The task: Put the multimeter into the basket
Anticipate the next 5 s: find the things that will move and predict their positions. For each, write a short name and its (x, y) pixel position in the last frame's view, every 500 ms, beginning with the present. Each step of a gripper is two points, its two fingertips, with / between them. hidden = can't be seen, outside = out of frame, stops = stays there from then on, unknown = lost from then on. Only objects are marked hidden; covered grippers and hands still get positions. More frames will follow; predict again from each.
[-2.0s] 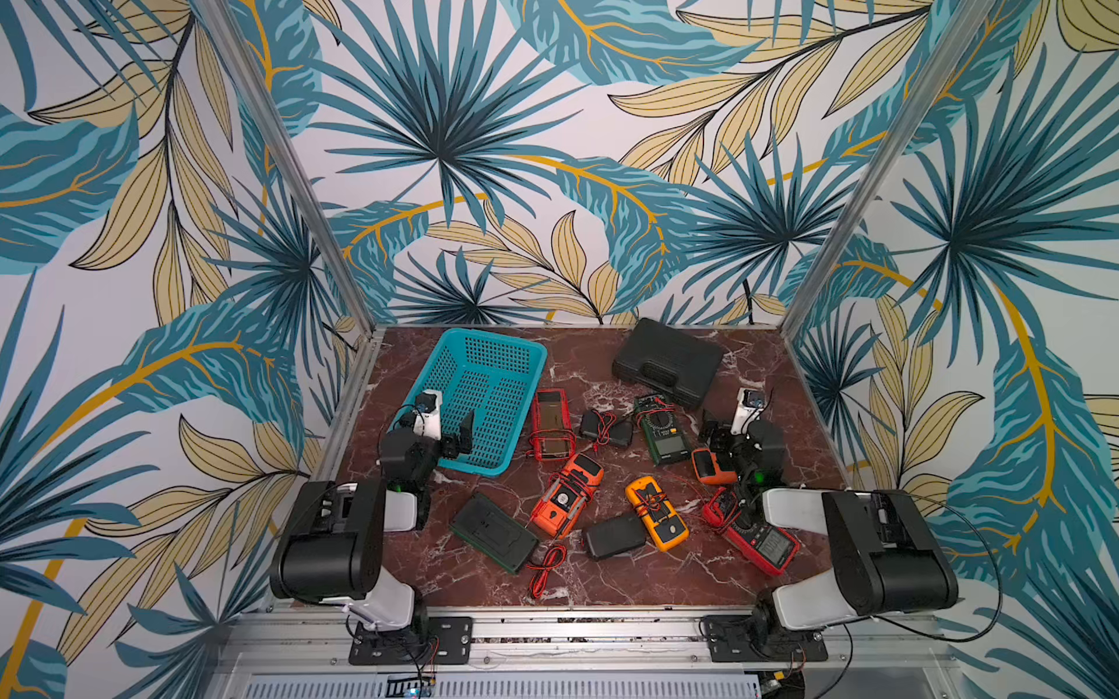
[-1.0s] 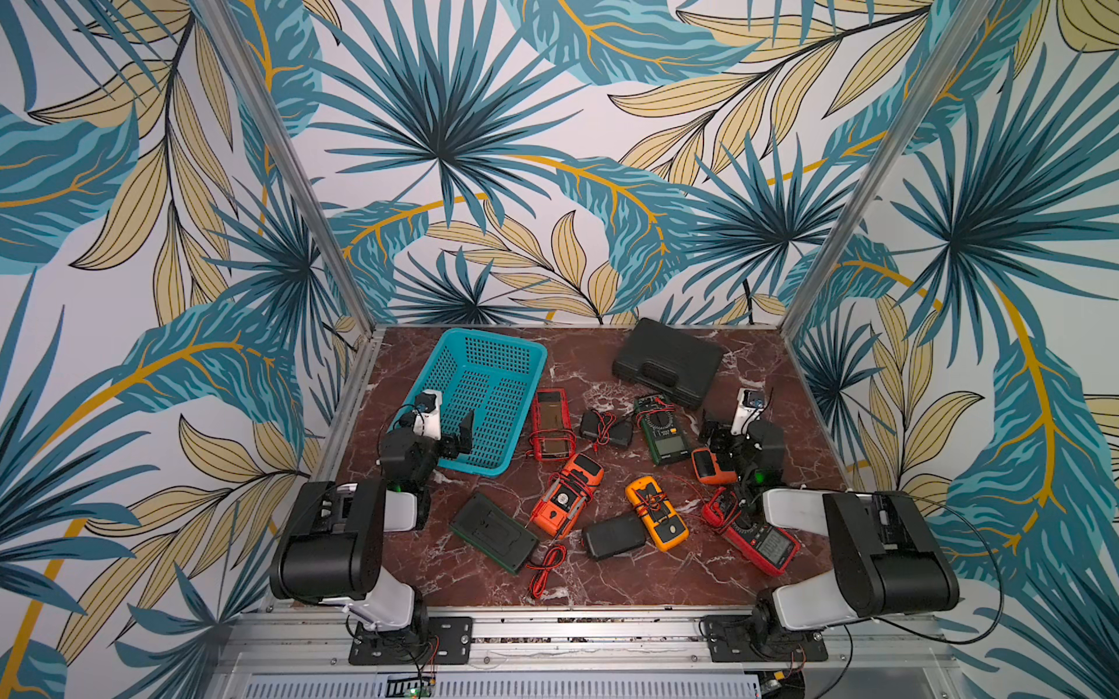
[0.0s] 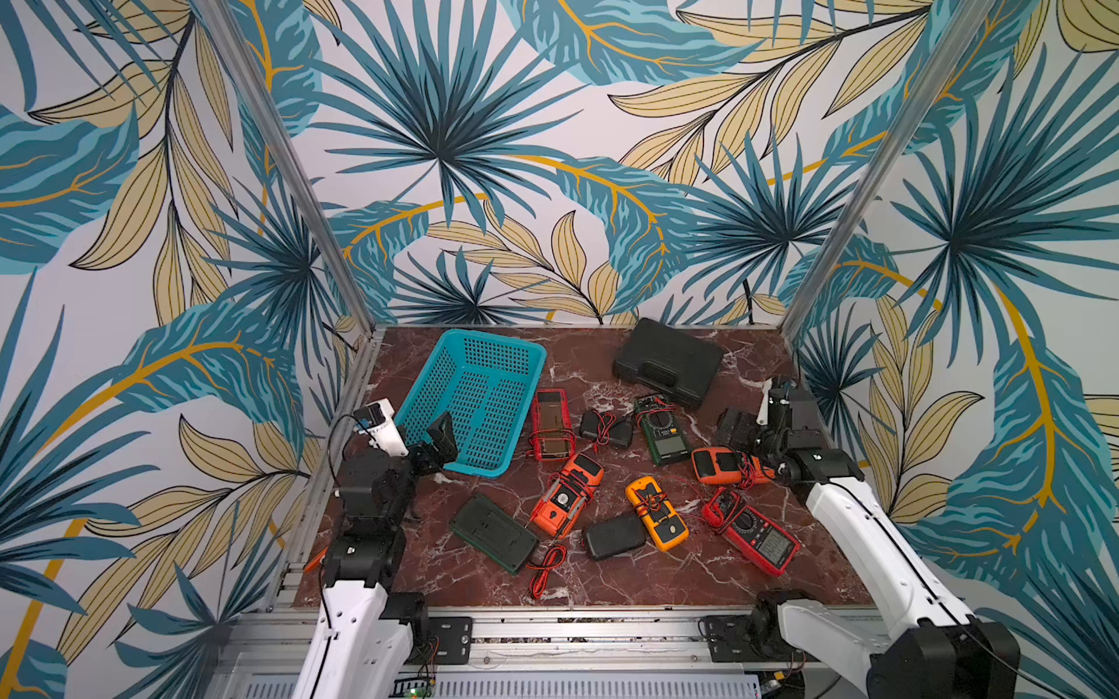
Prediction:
left gripper: (395, 432)/(448, 414) (389, 478)/(434, 458) (402, 495)/(446, 481) (434, 505)/(474, 498) (453, 511)/(484, 508) (461, 512)/(489, 509) (463, 513)/(493, 511) (465, 515)/(494, 513) (455, 521)/(479, 525) (456, 520)/(480, 531) (482, 495)/(516, 513)
right gripper: (724, 412)/(771, 421) (651, 466)/(690, 479) (565, 498)/(598, 518) (518, 503)/(546, 528) (499, 509)/(524, 531) (487, 510)/(512, 531) (485, 509)/(508, 530) (483, 507)/(506, 528) (490, 508)/(512, 528) (502, 513)/(525, 533) (508, 514)/(534, 531)

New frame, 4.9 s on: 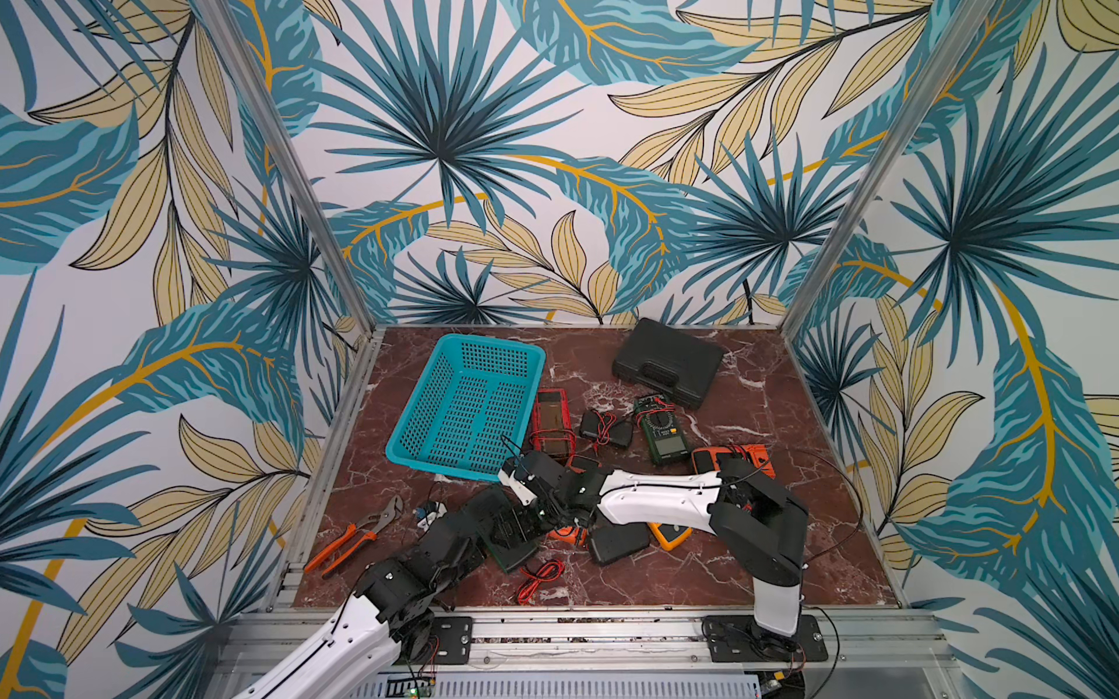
dark green multimeter with red leads: (500, 529) (495, 526) (504, 526) (513, 522) (519, 516) (523, 514) (523, 512) (501, 464) (480, 416) (458, 369) (448, 406)
left gripper: (484, 495)/(519, 514) (472, 498)/(502, 512) (465, 517)/(492, 531) (470, 521)/(495, 533) (473, 519)/(499, 527) (465, 519)/(490, 524) (453, 523)/(477, 528) (439, 518)/(467, 518) (426, 513)/(456, 508) (413, 509)/(446, 498) (398, 502)/(433, 490)
right gripper: (509, 516)/(535, 531) (504, 510)/(528, 528) (517, 514)/(541, 533) (517, 517)/(547, 532) (509, 511)/(547, 525) (502, 511)/(546, 522) (498, 514)/(542, 521) (486, 476)/(524, 473) (474, 438)/(506, 425) (462, 400)/(488, 377) (452, 431)/(475, 408)

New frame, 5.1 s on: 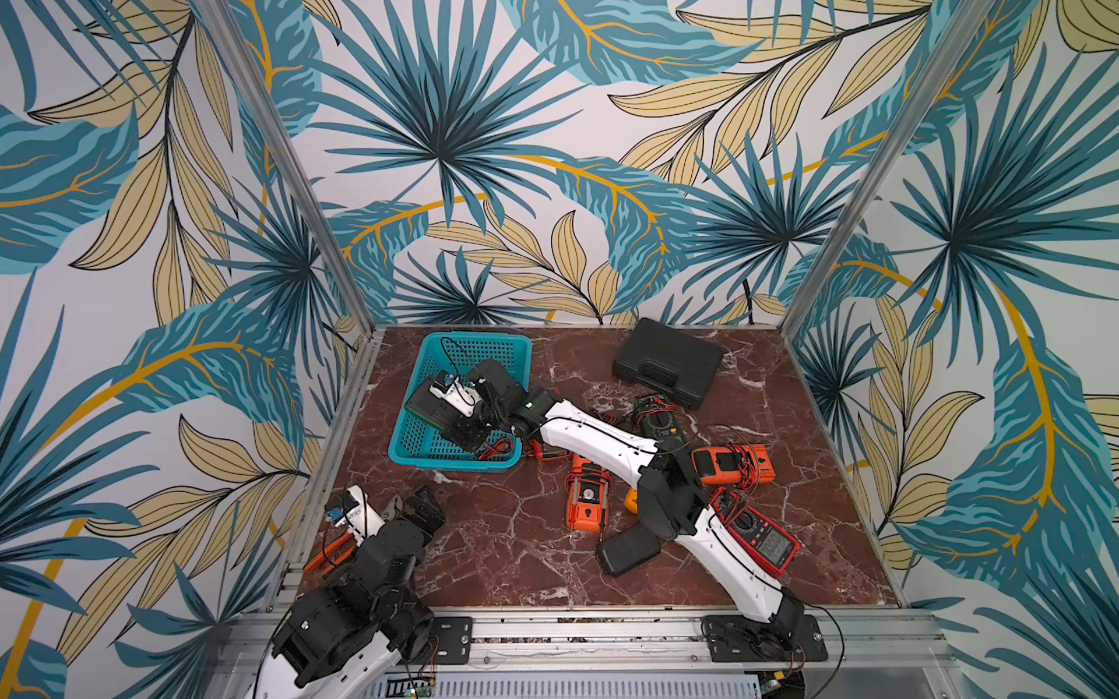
teal plastic basket: (463, 400) (472, 405) (476, 410) (477, 416) stops
dark green multimeter with red leads: (448, 414) (456, 433) (465, 443) (475, 455) (477, 465) stops
left gripper: (395, 500)/(430, 488) (383, 503)/(418, 484) (384, 503)/(419, 486) (387, 503)/(422, 486) (388, 503)/(423, 485) (388, 500)/(421, 481) (483, 474)/(515, 474) (566, 483)/(604, 487) (572, 489)/(614, 493) stops
right gripper: (451, 437)/(474, 414) (462, 454)/(483, 430) (471, 463)/(486, 434) (484, 473)/(492, 441) (489, 478)/(495, 446) (488, 456)/(497, 428) (550, 410)/(583, 425) (693, 415)/(731, 428) (710, 430)/(745, 444) (705, 437)/(740, 451) (699, 440)/(734, 454)

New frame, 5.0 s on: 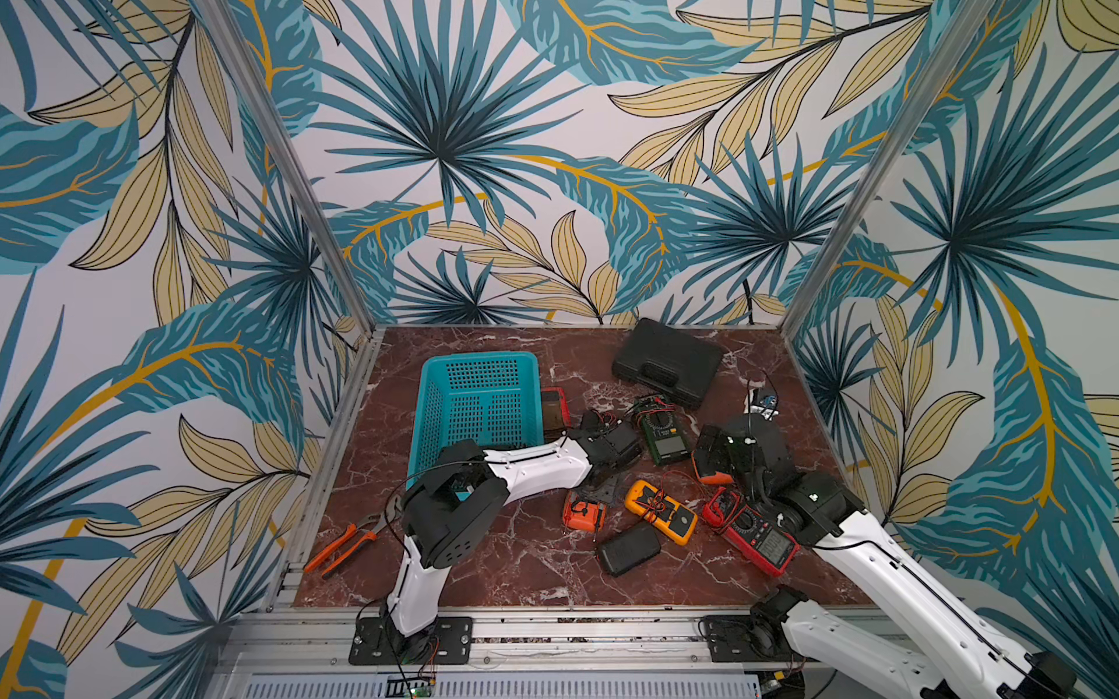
long orange multimeter: (591, 488) (589, 475) (579, 430) (514, 385) (490, 398) (484, 418) (483, 428) (487, 433) stops
left gripper: (573, 484)/(612, 491) (572, 470)/(606, 483) (562, 428)/(589, 449) (497, 389)/(517, 411) (477, 395)/(490, 420) (476, 410)/(482, 437) (476, 418)/(480, 447) (478, 422)/(482, 452) (480, 424)/(485, 455) (479, 393)/(489, 421) (479, 390)/(490, 414)
right gripper: (699, 440)/(734, 454) (707, 433)/(742, 447) (721, 422)/(756, 436) (729, 419)/(764, 435) (725, 426)/(759, 442) (717, 434)/(750, 448) (707, 436)/(741, 451) stops

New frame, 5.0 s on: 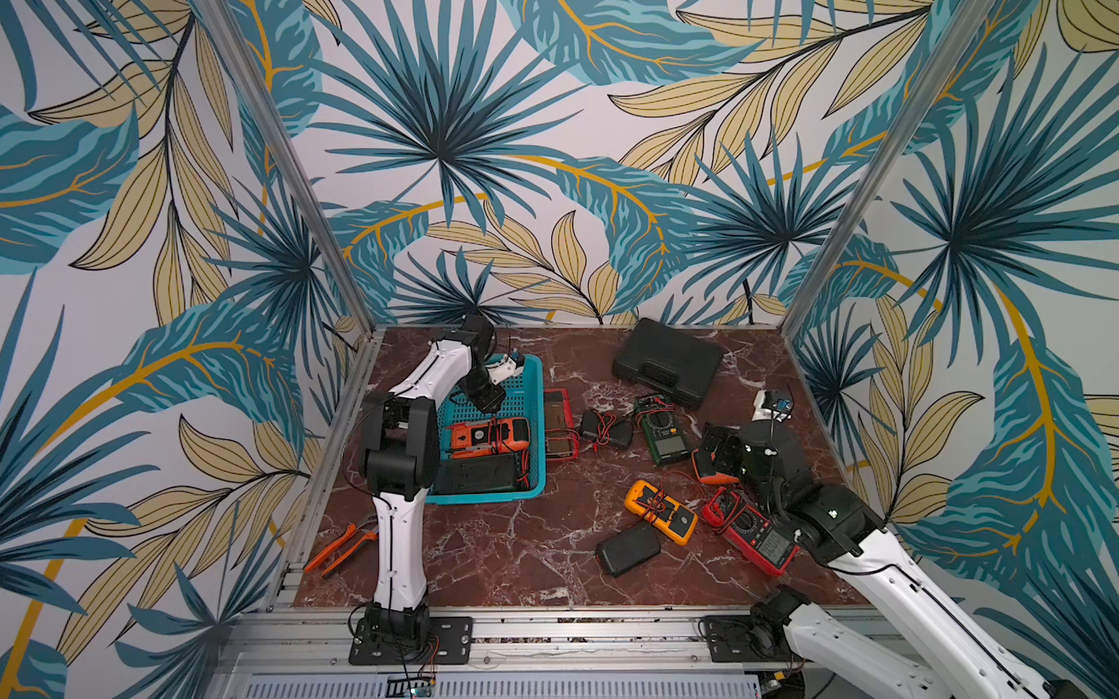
small black multimeter: (628, 549) (628, 549) (628, 549) (628, 549) (628, 549) (628, 549) (626, 549) (600, 528) (550, 473) (505, 414) (499, 403)
left gripper: (479, 390)/(490, 414) (490, 404)/(500, 430) (477, 386)/(491, 412) (557, 468)/(573, 497) (614, 543)/(630, 580) (622, 543)/(641, 586) (619, 539)/(637, 586) (593, 515)/(608, 554) (542, 464)/(554, 495) (491, 408)/(500, 435) (483, 394)/(488, 420)
right gripper: (703, 435)/(738, 451) (703, 435)/(738, 451) (699, 439)/(734, 454) (710, 436)/(730, 465) (735, 436)/(745, 471) (735, 439)/(746, 477) stops

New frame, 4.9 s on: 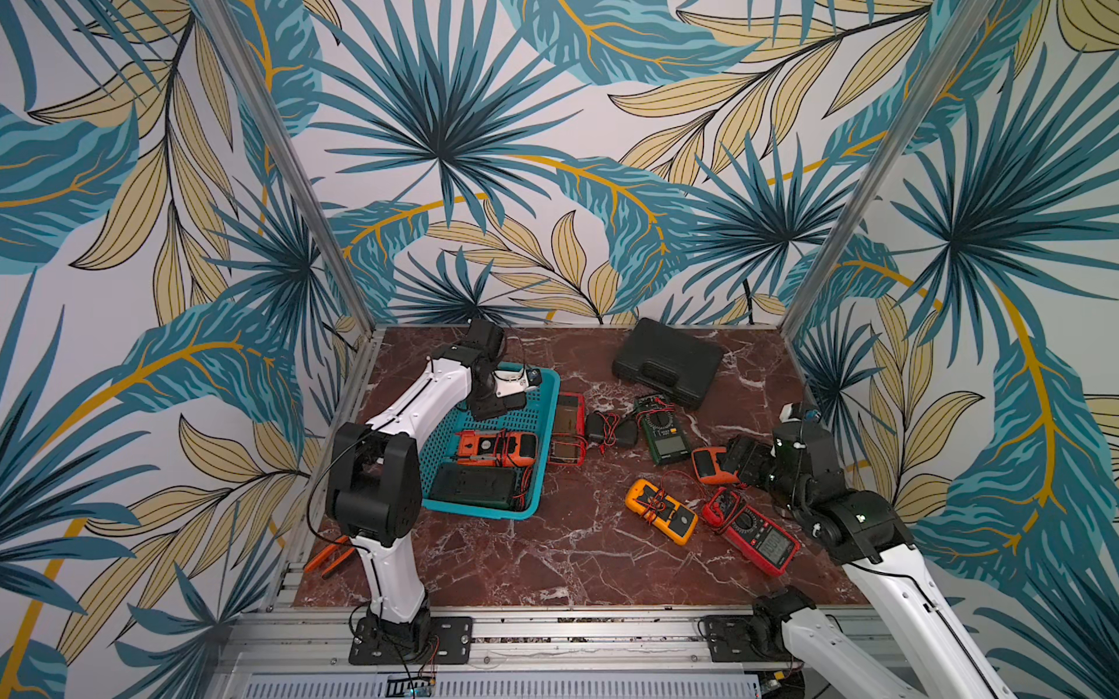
yellow multimeter: (661, 510) (661, 510) (661, 510) (661, 510) (661, 510) (661, 510) (661, 510) (660, 512) (650, 524) (644, 532) (643, 533)
left gripper: (483, 393)/(488, 419) (486, 397)/(490, 423) (486, 404)/(490, 432) (481, 374)/(495, 399) (511, 397)/(538, 414) (586, 470)/(617, 482) (622, 505)/(650, 518) (619, 504)/(642, 519) (599, 505)/(622, 522) (583, 500)/(607, 518) (579, 518)/(631, 548)
right gripper: (729, 440)/(738, 479) (729, 439)/(738, 477) (726, 439)/(733, 475) (712, 437)/(716, 475) (700, 440)/(706, 476) (683, 454)/(691, 486) (668, 466)/(678, 496) (654, 473)/(667, 502) (635, 492)/(646, 521) (625, 502)/(637, 532) (635, 487)/(642, 518)

